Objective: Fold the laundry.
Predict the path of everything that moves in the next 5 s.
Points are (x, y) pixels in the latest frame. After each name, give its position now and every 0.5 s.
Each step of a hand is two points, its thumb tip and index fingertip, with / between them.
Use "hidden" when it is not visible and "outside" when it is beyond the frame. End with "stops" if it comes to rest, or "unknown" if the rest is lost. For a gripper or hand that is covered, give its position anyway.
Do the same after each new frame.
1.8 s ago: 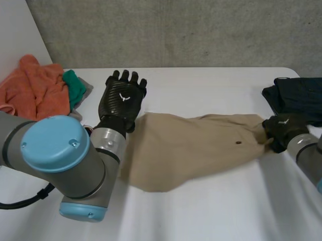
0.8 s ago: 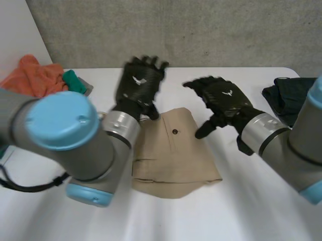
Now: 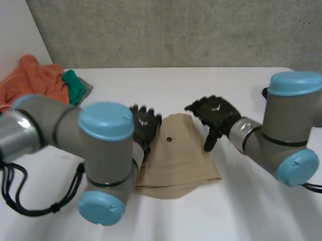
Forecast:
khaki shorts: (169, 158) (169, 158) (169, 153) (178, 131) (218, 59) (245, 56) (267, 71) (290, 86) (295, 89) stops
orange towel: (33, 92) (33, 92) (33, 92) (33, 92) (33, 92) (33, 92) (33, 92) (33, 92) (34, 92) (34, 92) (40, 95)
left robot hand: (146, 155)/(159, 116) (159, 137)/(186, 81) (158, 141)/(185, 86) (160, 140)/(188, 85) (170, 130)/(202, 71) (173, 124)/(204, 62) (174, 118)/(203, 54) (174, 113)/(203, 46) (124, 106)/(143, 55) (60, 100)/(69, 69) (53, 99)/(59, 69)
right robot hand: (207, 150)/(186, 108) (202, 182)/(174, 136) (189, 185)/(162, 148) (193, 149)/(174, 119) (236, 73)/(227, 43) outside outside outside outside (227, 170)/(200, 123) (237, 161)/(212, 114)

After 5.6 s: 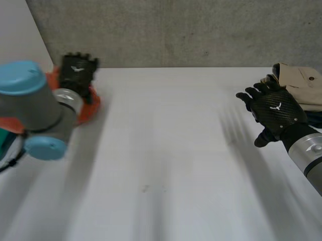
orange towel: (50, 101) (51, 102) (51, 103) (51, 101) (106, 124) (180, 155) (180, 155) (187, 148) (193, 146) (185, 167) (198, 158)
left robot hand: (90, 102)/(97, 60) (83, 100)/(91, 62) (76, 99)/(84, 63) (64, 101)/(71, 75) (121, 121)/(134, 89) (190, 142)/(211, 98) (126, 125)/(144, 91) (120, 149)/(137, 119) (125, 172)/(141, 141) (119, 155)/(134, 113) (141, 152)/(154, 126)
right robot hand: (257, 145)/(237, 95) (257, 145)/(237, 96) (257, 146)/(237, 97) (257, 146)/(238, 97) (262, 140)/(245, 89) (259, 136)/(245, 84) (208, 164)/(196, 113) (206, 141)/(193, 103) (216, 117)/(201, 93) (223, 126)/(203, 104) (233, 108)/(211, 78)

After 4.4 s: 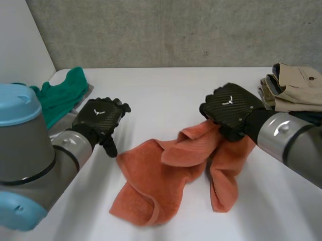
orange towel: (182, 169) (199, 157) (194, 166) (184, 161) (185, 150) (194, 130) (188, 96) (181, 81) (188, 124) (191, 147) (187, 139)
left robot hand: (113, 155)/(129, 110) (141, 152)/(155, 126) (141, 150)/(149, 130) (122, 135)/(127, 115) (106, 111)/(111, 90) (95, 85)/(101, 62) (98, 73)/(106, 46) (91, 89)/(99, 58) (88, 133)/(100, 105) (87, 151)/(100, 121) (88, 130)/(100, 89)
right robot hand: (222, 132)/(202, 111) (224, 99)/(204, 72) (270, 141)/(237, 104) (245, 161)/(232, 119) (265, 152)/(258, 120) (301, 84)/(292, 61) (287, 67)/(275, 40) (277, 82)/(263, 54) (287, 125)/(270, 102) (290, 145)/(272, 122) (284, 132)/(267, 99)

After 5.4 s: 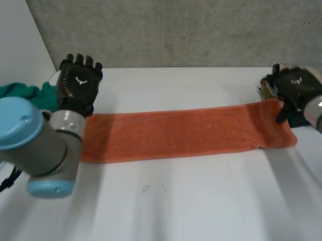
orange towel: (185, 133) (193, 134) (215, 141) (222, 149) (201, 148) (200, 148) (190, 147) (176, 145) (175, 148) (172, 148) (170, 147)
left robot hand: (90, 113)/(99, 64) (93, 135)/(100, 83) (92, 139)/(99, 86) (91, 138)/(99, 83) (121, 136)/(133, 82) (155, 146)/(170, 101) (132, 153)/(142, 107) (129, 140)/(139, 86) (176, 144)/(187, 96) (144, 170)/(155, 130) (147, 151)/(162, 104)
right robot hand: (278, 121)/(263, 81) (302, 145)/(288, 115) (317, 141)/(307, 119) outside (194, 169)/(176, 137) (253, 169)/(239, 133) (227, 161)/(213, 139) (187, 151)/(172, 122) (207, 151)/(199, 104) (197, 166)/(187, 129) (188, 173)/(173, 135)

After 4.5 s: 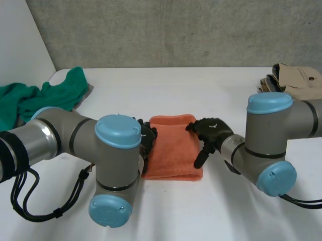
orange towel: (172, 148) (170, 147) (169, 147) (169, 147) (168, 142) (214, 109) (291, 60) (304, 74) (304, 80) stops
green towel: (39, 104) (39, 104) (39, 104) (39, 104) (39, 104) (39, 104) (39, 104) (39, 104) (39, 104) (39, 104) (51, 102)
left robot hand: (144, 170)/(155, 130) (147, 151)/(162, 104) (150, 137)/(168, 83) (150, 139)/(168, 85) (150, 140)/(168, 86) (156, 136)/(176, 79) (167, 129)/(190, 67) (168, 135)/(192, 76) (109, 112)/(122, 58) (36, 81)/(35, 32) (52, 102)/(58, 84)
right robot hand: (197, 166)/(187, 129) (188, 173)/(173, 135) (181, 177)/(162, 140) (181, 178)/(163, 140) (177, 169)/(161, 136) (224, 126)/(214, 98) (306, 69)/(303, 41) outside outside (245, 97)/(228, 40) (230, 163)/(204, 117)

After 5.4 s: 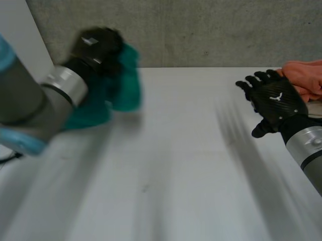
green towel: (98, 90) (185, 148) (187, 154) (188, 160) (188, 139) (188, 112) (187, 86) (178, 118) (172, 147) (171, 155) (171, 155)
left robot hand: (116, 72)/(122, 46) (145, 139)/(158, 87) (128, 173)/(146, 128) (111, 208)/(133, 169) (111, 174)/(131, 137) (116, 123)/(131, 88) (120, 71)/(131, 39) (122, 121)/(134, 92) (107, 163)/(121, 123) (80, 179)/(93, 129) (73, 184)/(86, 135)
right robot hand: (255, 135)/(237, 83) (258, 119)/(241, 66) (258, 149)/(239, 111) (258, 179)/(237, 157) (257, 154)/(238, 132) (256, 115)/(240, 90) (256, 76)/(242, 48) (245, 124)/(231, 100) (248, 152)/(221, 118) (219, 146)/(193, 115) (181, 149)/(167, 133)

